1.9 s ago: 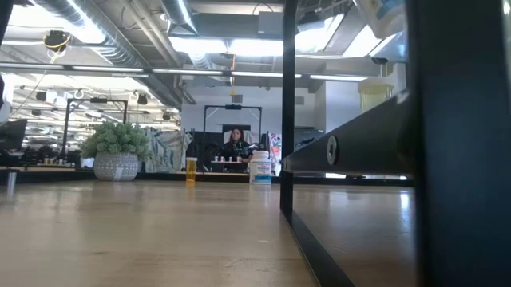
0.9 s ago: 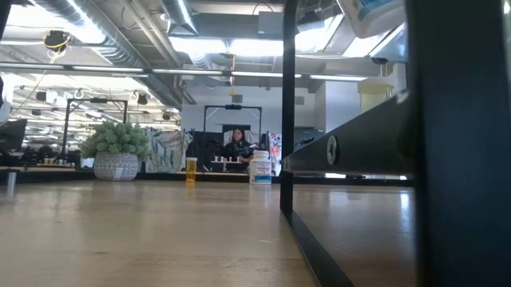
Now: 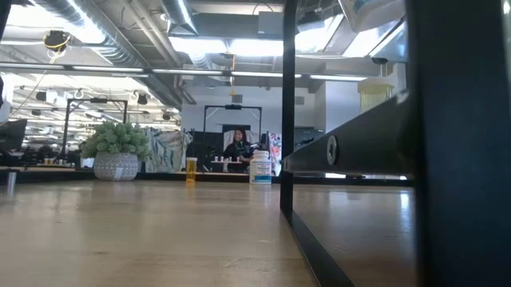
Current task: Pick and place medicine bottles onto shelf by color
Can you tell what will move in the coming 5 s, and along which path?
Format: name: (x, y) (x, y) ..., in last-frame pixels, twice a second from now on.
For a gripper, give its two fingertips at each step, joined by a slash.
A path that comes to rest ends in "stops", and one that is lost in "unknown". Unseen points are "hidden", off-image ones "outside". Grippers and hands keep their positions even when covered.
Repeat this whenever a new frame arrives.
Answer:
white medicine bottle with blue label: (373, 2) (377, 1) (383, 0) hidden hidden hidden hidden hidden hidden hidden (425, 56)
robot's left gripper: outside outside outside outside outside (434, 8)/outside (439, 43)/(466, 16) (438, 47)/(467, 19) (441, 51)/(472, 21) (441, 51)/(472, 22) (433, 60)/(462, 32)
robot's right gripper: outside/(355, 11) outside/(352, 18) outside outside outside outside outside outside outside outside outside

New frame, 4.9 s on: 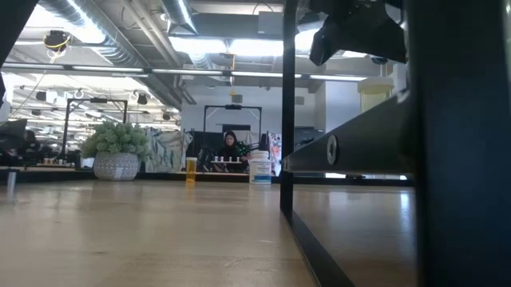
white medicine bottle with blue label: (425, 56) (423, 59) (422, 62) (421, 65) (421, 66) (420, 67) (419, 68) (419, 68) (419, 71) hidden hidden
robot's left gripper: (436, 56)/(466, 28) (430, 62)/(459, 36) (430, 63)/(459, 36) (430, 62)/(459, 35) (431, 63)/(459, 36) (428, 65)/(458, 37) (426, 67)/(456, 39) (426, 67)/(456, 39) (425, 68)/(456, 39) (414, 76)/(457, 40) (414, 75)/(458, 40)

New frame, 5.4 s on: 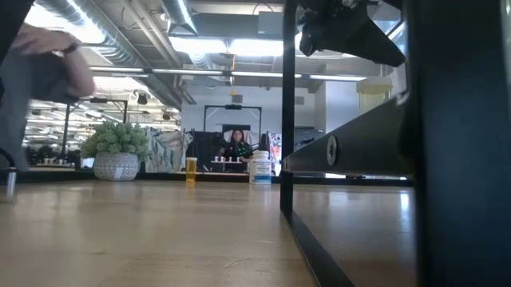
robot's left gripper: (409, 62)/(452, 24) (379, 15)/outside outside outside outside outside stops
robot's right gripper: outside outside outside outside outside outside outside/(433, 24) (475, 48)/(423, 75) (492, 34)/(430, 69) (480, 30)/(423, 66) (476, 58)/(421, 87)

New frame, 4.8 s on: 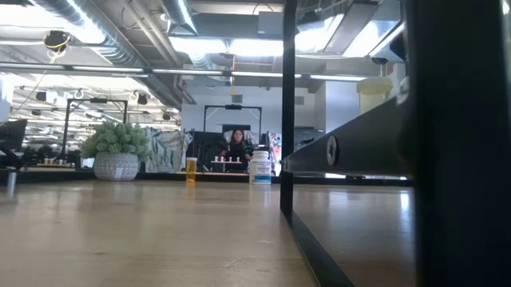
robot's right gripper: (480, 57)/(423, 86) (460, 59)/(418, 86) (448, 59)/(417, 87) outside/(502, 55) outside outside outside outside outside outside outside

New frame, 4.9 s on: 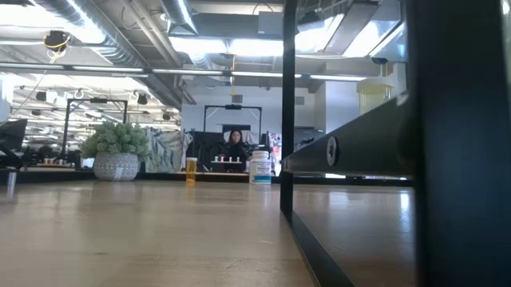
robot's left gripper: outside outside outside (195, 10)/outside (212, 60)/(228, 55) (243, 76)/(255, 63) (246, 106)/(256, 96) (253, 126)/(261, 116) (249, 127)/(257, 119) (248, 131)/(255, 124) (253, 144)/(259, 141)
robot's right gripper: outside outside outside outside outside outside outside/(362, 19) (352, 5)/(358, 24) stops

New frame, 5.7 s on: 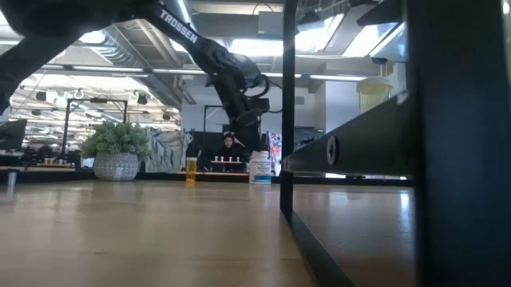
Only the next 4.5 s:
white medicine bottle with blue label: (260, 168) (260, 168) (259, 168) (259, 168) (257, 168) (254, 166) (254, 142) (275, 107) (312, 73) (346, 33)
robot's left gripper: (254, 150)/(259, 149) (257, 153)/(263, 152) (255, 153)/(260, 154) (257, 158)/(261, 161) (259, 157)/(261, 160) (256, 156)/(258, 158) (255, 133)/(257, 133) (276, 96)/(277, 94) (310, 65)/(313, 59) (336, 32)/(342, 18)
robot's right gripper: (352, 6)/(358, 24) (349, 9)/(357, 26) (347, 13)/(356, 29) (347, 13)/(356, 29) (347, 13)/(356, 29) (347, 12)/(356, 28) (353, 1)/(358, 21) outside/(365, 9) outside outside

